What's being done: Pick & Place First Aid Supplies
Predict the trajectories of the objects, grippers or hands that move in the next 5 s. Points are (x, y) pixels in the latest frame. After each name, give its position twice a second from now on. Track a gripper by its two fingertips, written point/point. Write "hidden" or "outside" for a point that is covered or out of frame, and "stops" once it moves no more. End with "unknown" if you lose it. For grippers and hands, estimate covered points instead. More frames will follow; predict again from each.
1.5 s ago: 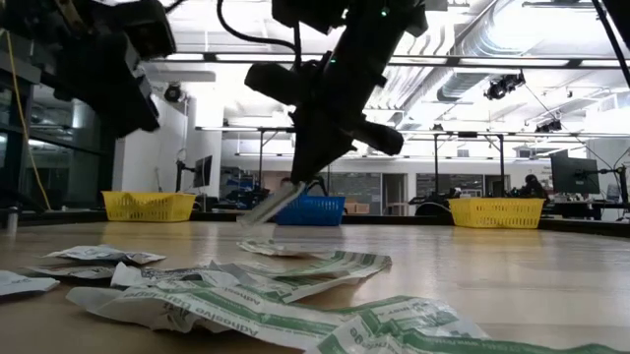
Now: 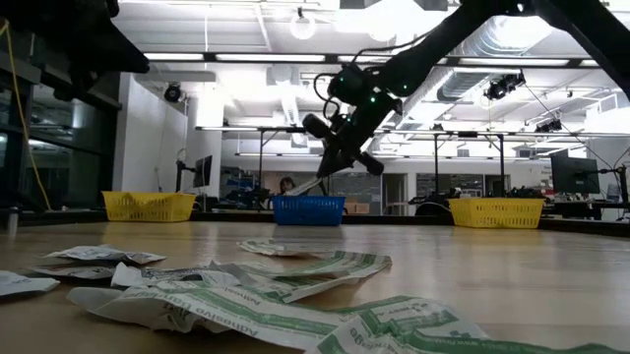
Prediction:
robot's left gripper: (149, 53)/(149, 47) (151, 54)/(151, 48) (148, 53)/(148, 46) (140, 49)/(139, 42) (128, 44)/(125, 36) (119, 50)/(116, 42) (120, 55)/(116, 48) (116, 53)/(113, 46) stops
robot's right gripper: (318, 176)/(318, 176) (318, 181)/(320, 183) (314, 161)/(324, 170) (305, 104)/(312, 114) (299, 72)/(308, 84) (302, 49)/(313, 63) (332, 44)/(346, 61) (354, 73)/(363, 94) (316, 194)/(314, 197) (300, 206)/(292, 203) (294, 225)/(283, 220)

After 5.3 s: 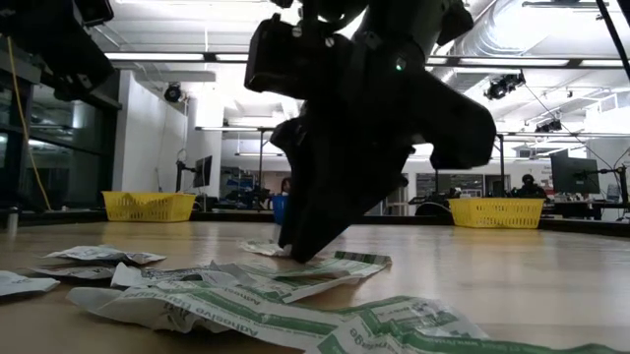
green and white bandage packet: (282, 250) (278, 214) (275, 178) (283, 160) (308, 168) (311, 178) (308, 188) hidden hidden hidden hidden
robot's left gripper: (112, 54)/(109, 46) (112, 54)/(109, 46) (113, 53)/(110, 45) (113, 52)/(110, 44) (122, 57)/(120, 49) (138, 64)/(139, 57) (147, 66)/(149, 60) (148, 67)/(150, 60) (147, 67)/(149, 60) (134, 63)/(135, 56) (118, 56)/(116, 48)
robot's right gripper: (300, 253)/(288, 246) (316, 265)/(315, 264) (286, 214)/(286, 214) (273, 141)/(273, 141) (307, 163)/(307, 163) (317, 170)/(317, 170) (321, 191)/(321, 191) (318, 191)/(313, 186) (331, 170)/(327, 163) (328, 126)/(334, 133) (326, 101)/(335, 115)

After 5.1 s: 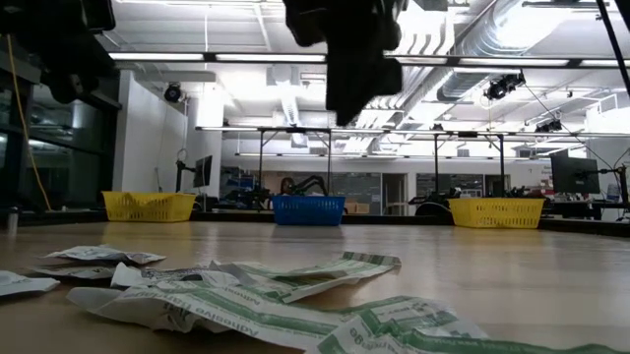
green and white bandage packet: (333, 267) (333, 267) (331, 267) (329, 267) (330, 265) (304, 209) (288, 167) (292, 173) (295, 187) (297, 196) hidden
robot's left gripper: (116, 56)/(114, 47) (112, 55)/(109, 46) (105, 64)/(103, 55) (102, 68)/(100, 59) (97, 74)/(95, 66) (96, 73)/(94, 65) (107, 75)/(105, 67) (121, 79)/(120, 72) (126, 80)/(126, 74) (125, 80)/(126, 74) (118, 79)/(118, 72)
robot's right gripper: (335, 107)/(343, 121) (358, 165)/(374, 176) (369, 250)/(388, 252) (376, 288)/(388, 285) (387, 294)/(387, 294) (323, 176)/(323, 176) (301, 151)/(301, 151) (323, 161)/(323, 161) (321, 180)/(321, 180) (314, 176)/(326, 181) (321, 135)/(333, 144)

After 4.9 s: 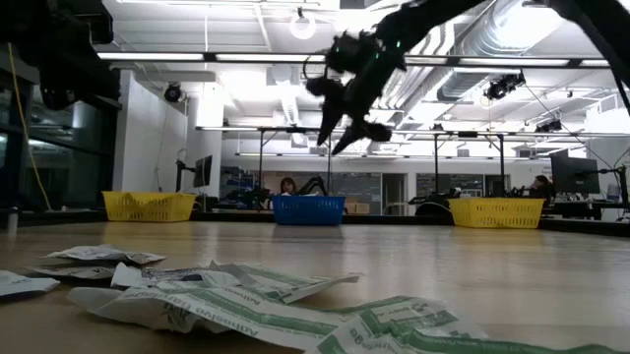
green and white bandage packet: (283, 282) (283, 282) (283, 282) (283, 282) (283, 282) (283, 282) (285, 282) (292, 278) (304, 254) (305, 199) (301, 158)
gray printed wipe packet: (179, 276) (179, 276) (179, 276) (179, 276) (179, 276) (179, 276) (181, 276) (192, 274) (213, 272) (217, 272) (219, 271)
robot's left gripper: (119, 79)/(119, 72) (115, 78)/(115, 71) (106, 75)/(104, 68) (100, 75)/(97, 67) (99, 76)/(97, 68) (100, 77)/(97, 69) (101, 78)/(99, 70) (100, 78)/(98, 71) (99, 79)/(97, 72) (116, 75)/(114, 68) (133, 80)/(135, 74)
robot's right gripper: (319, 146)/(332, 155) (343, 106)/(355, 118) (346, 66)/(364, 81) (370, 98)/(346, 112) (344, 215)/(309, 212) (340, 240)/(302, 228) (357, 284)/(321, 273) (357, 318)/(354, 317) (354, 242)/(353, 242) (318, 167)/(318, 167) (299, 154)/(299, 154)

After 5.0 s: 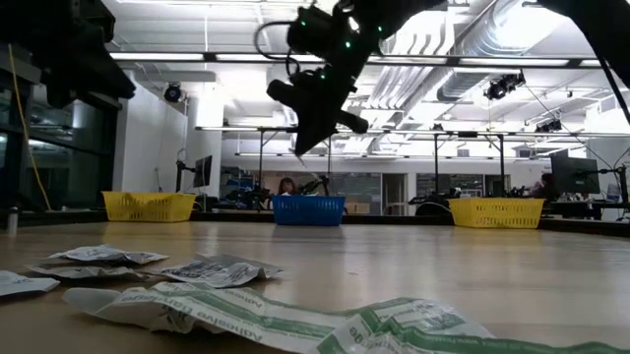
green and white bandage packet: (301, 158) (310, 165) (316, 192) (311, 195) stops
green and white bandage packet: (298, 320) (298, 320) (298, 320) (298, 320) (298, 320) (298, 320) (298, 320) (298, 320) (298, 320) (298, 320) (268, 318)
robot's left gripper: (133, 80)/(135, 74) (140, 80)/(143, 75) (142, 80)/(144, 75) (141, 81)/(143, 76) (128, 86)/(130, 81) (104, 82)/(103, 75) (95, 79)/(93, 72) (95, 79)/(93, 72) (94, 79)/(92, 72) (86, 84)/(84, 77) (85, 86)/(83, 79)
robot's right gripper: (299, 154)/(299, 154) (309, 160)/(309, 160) (312, 182)/(313, 182) (297, 169)/(308, 175) (273, 121)/(280, 135) (302, 123)/(314, 140) (353, 91)/(386, 111) (394, 83)/(453, 125) (396, 239)/(464, 265) (381, 293)/(459, 320) (391, 317)/(425, 328)

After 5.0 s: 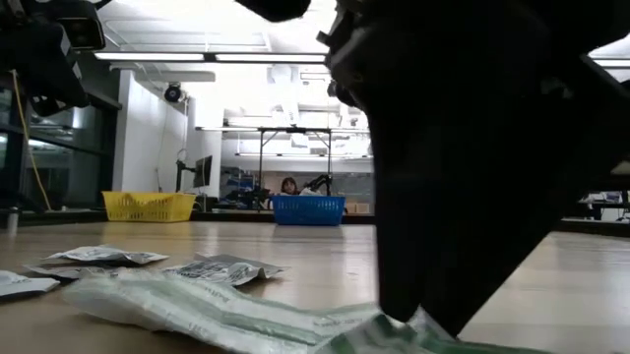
green and white bandage packet: (268, 318) (242, 319) (226, 321) (226, 321) (182, 323) (185, 323) (185, 323) (182, 323) (178, 315) (194, 280) (239, 155)
green and white bandage packet: (447, 348) (453, 341) (457, 337) (457, 337) (457, 339) (457, 337) (457, 337) (467, 341) (467, 343) (467, 348) (467, 349)
white antiseptic wipe packet: (156, 308) (160, 308) (162, 309) (162, 309) (162, 309) (162, 309) (162, 309) (168, 310) (172, 310) (188, 314) (191, 315)
robot's left gripper: (85, 86)/(83, 79) (85, 86)/(83, 79) (86, 86)/(83, 79) (85, 86)/(82, 78) (71, 91)/(68, 83) stops
robot's right gripper: (391, 317)/(425, 328) (400, 292)/(400, 292) (334, 202)/(334, 202) (311, 190)/(363, 224) (259, 227)/(335, 290) (340, 319)/outside (362, 301)/outside (365, 286)/outside (315, 305)/(333, 324) (327, 259)/(328, 260) (296, 74)/(296, 74)

